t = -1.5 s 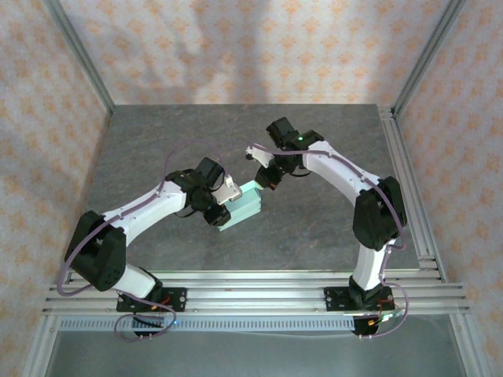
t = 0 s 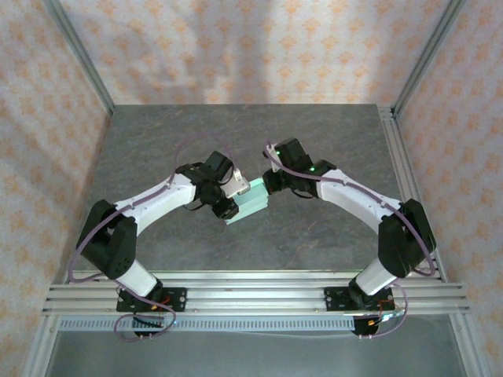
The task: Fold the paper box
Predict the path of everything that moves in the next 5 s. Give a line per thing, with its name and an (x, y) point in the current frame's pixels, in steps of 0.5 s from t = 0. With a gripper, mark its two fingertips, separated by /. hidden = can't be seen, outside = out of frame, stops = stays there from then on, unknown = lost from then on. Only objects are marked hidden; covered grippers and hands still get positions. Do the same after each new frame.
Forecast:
mint green paper box: (245, 200) (246, 201) (246, 201) (247, 201) (247, 198) (247, 193) (247, 191) stops
robot's left gripper: (227, 204)/(233, 212) (228, 204)/(234, 212) (228, 204)/(234, 212) (228, 204)/(235, 212) (221, 190)/(239, 209) (206, 186)/(234, 199) (199, 194)/(217, 198) (207, 190)/(221, 192) (211, 185)/(221, 186) (219, 186)/(220, 186) (223, 187)/(223, 187)

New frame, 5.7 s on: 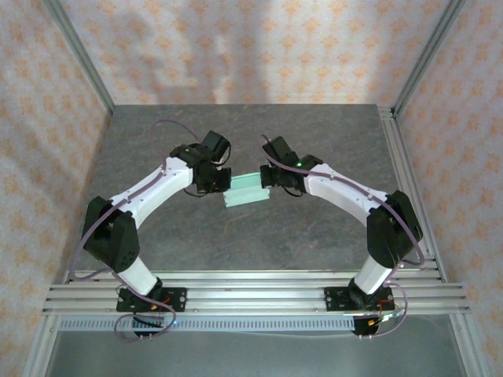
robot's left gripper: (223, 188)/(223, 188) (225, 191)/(225, 191) (224, 191)/(226, 191) (219, 187)/(239, 184) (208, 184)/(225, 177) (216, 183)/(224, 180) (217, 181)/(223, 178) (203, 190)/(220, 182) (201, 184)/(218, 177) (208, 184)/(217, 180) (212, 181)/(220, 178)
robot's right gripper: (269, 175)/(269, 175) (267, 179)/(271, 178) (258, 166)/(275, 163) (258, 168)/(274, 167) (255, 170)/(271, 170) (254, 172)/(270, 172) (259, 172)/(267, 174) stops

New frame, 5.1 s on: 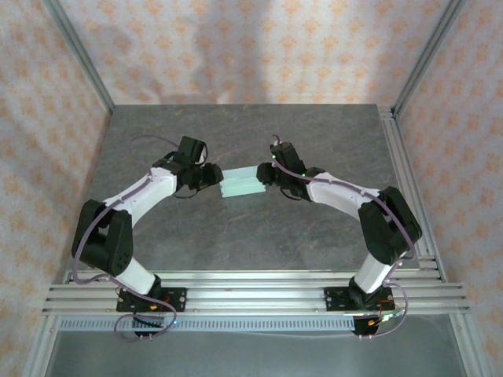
robot's left gripper: (211, 181)/(220, 178) (203, 169)/(224, 162) (199, 175)/(223, 166) (240, 148)/(259, 166) (248, 173)/(253, 186) (248, 172)/(251, 185) (257, 169)/(257, 183) (253, 158)/(259, 185) (205, 148)/(228, 164) (156, 174)/(184, 174) (152, 178)/(179, 176)
robot's right gripper: (260, 172)/(266, 173) (254, 166)/(276, 163) (249, 164)/(268, 151) (267, 186)/(287, 174) (277, 195)/(297, 183) (278, 193)/(299, 181) (278, 191)/(299, 181) (281, 192)/(303, 181) (285, 176)/(310, 166) (331, 166)/(359, 170) (339, 179)/(366, 185)

